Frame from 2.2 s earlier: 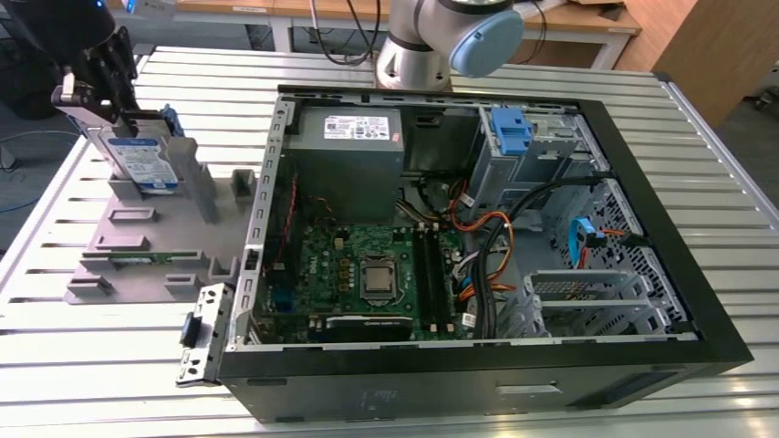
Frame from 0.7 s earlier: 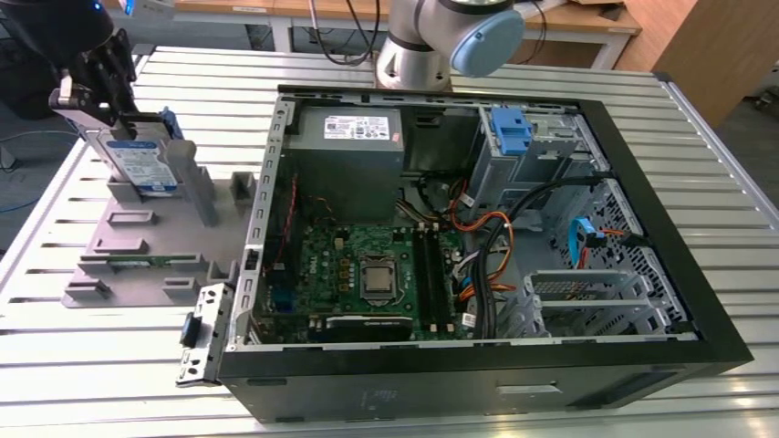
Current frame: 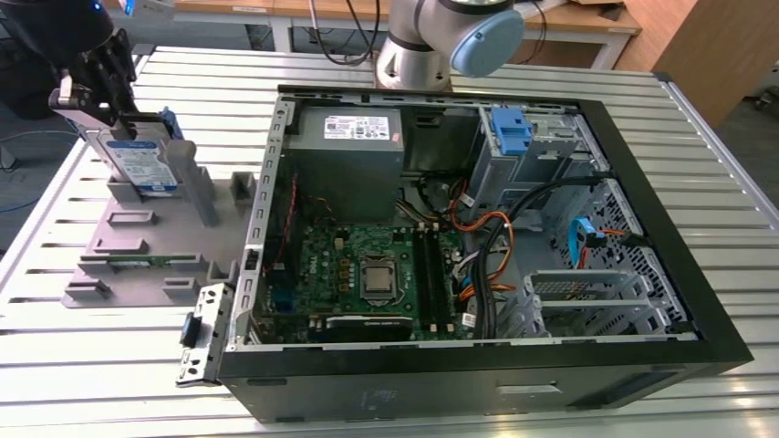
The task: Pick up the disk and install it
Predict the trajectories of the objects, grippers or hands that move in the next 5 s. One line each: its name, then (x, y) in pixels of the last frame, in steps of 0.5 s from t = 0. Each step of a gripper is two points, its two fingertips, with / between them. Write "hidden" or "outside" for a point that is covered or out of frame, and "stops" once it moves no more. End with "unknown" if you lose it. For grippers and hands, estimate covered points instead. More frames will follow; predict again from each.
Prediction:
hard disk in blue caddy: (139, 158) (139, 158) (138, 157) (136, 155) (136, 155) (136, 153) (134, 150) (129, 141) (125, 133) stops
black two-finger gripper: (124, 135)/(129, 125) (124, 135)/(129, 125) (123, 134)/(128, 124) (121, 131)/(125, 122) (121, 131)/(125, 122) (120, 130)/(125, 120) (118, 127)/(123, 117) (112, 118)/(117, 108) (107, 109)/(112, 100) stops

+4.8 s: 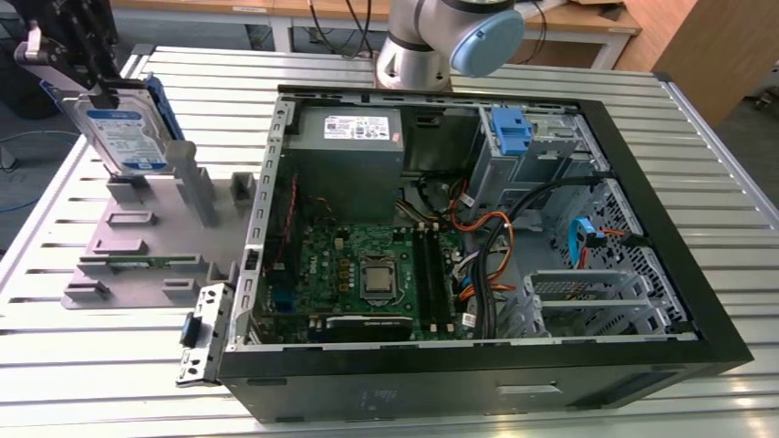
hard disk in blue caddy: (123, 130) (122, 129) (120, 129) (117, 128) (112, 116) (105, 103) (96, 83) (85, 64) (73, 46) (67, 34) (67, 34)
black two-finger gripper: (105, 106)/(110, 96) (104, 105)/(109, 95) (102, 105)/(106, 95) (99, 103)/(103, 94) (91, 89)/(96, 79) (80, 72)/(86, 62) (68, 51)/(74, 42) (55, 29)/(61, 21) (41, 6)/(47, 0) outside outside

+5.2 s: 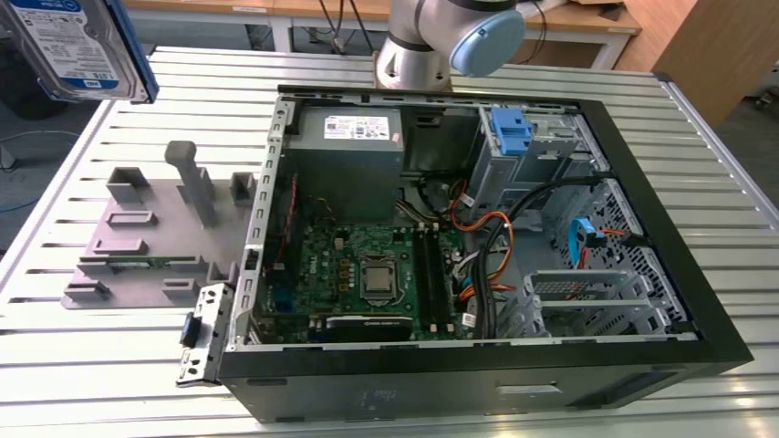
hard disk in blue caddy: (67, 34) (78, 34) (85, 34) (86, 32) (88, 31) (90, 29) (101, 30) (114, 30) (127, 30) (132, 31) (138, 31)

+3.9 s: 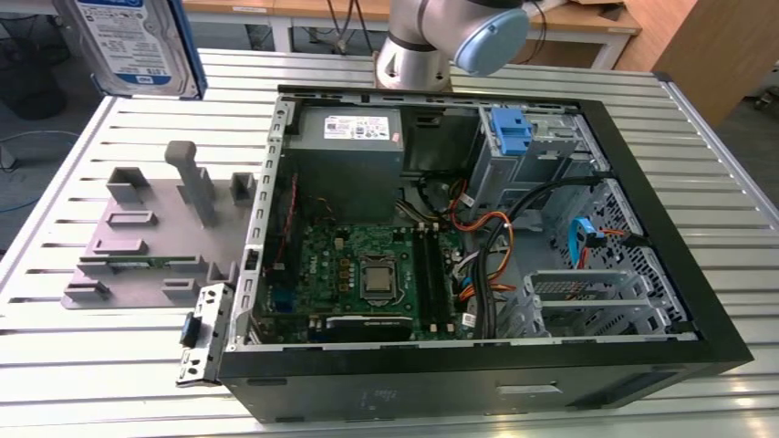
hard disk in blue caddy: (125, 30) (131, 31) (137, 31) (143, 31) (149, 32) (153, 32) (156, 32) (157, 32) (157, 32) (162, 32) (165, 33)

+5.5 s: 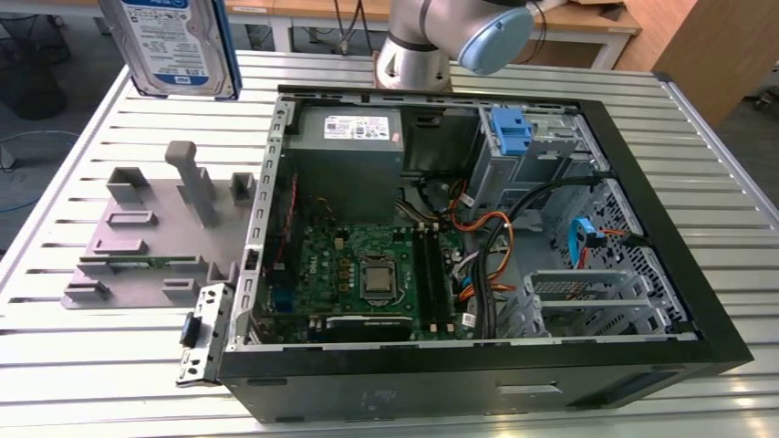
hard disk in blue caddy: (167, 33) (172, 33) (178, 34) (183, 34) (190, 34) (198, 34) (206, 35) (211, 35) (214, 35) stops

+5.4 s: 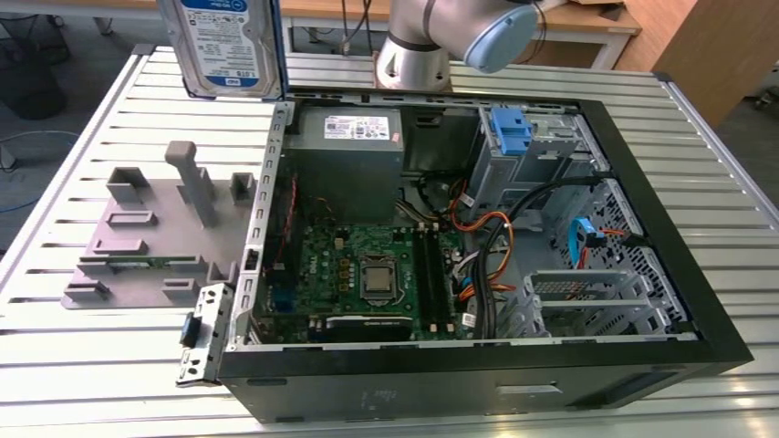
hard disk in blue caddy: (220, 35) (229, 36) (237, 36) (245, 36) (252, 36) (258, 36) (267, 37) (278, 38) (297, 38) (319, 39) (337, 41)

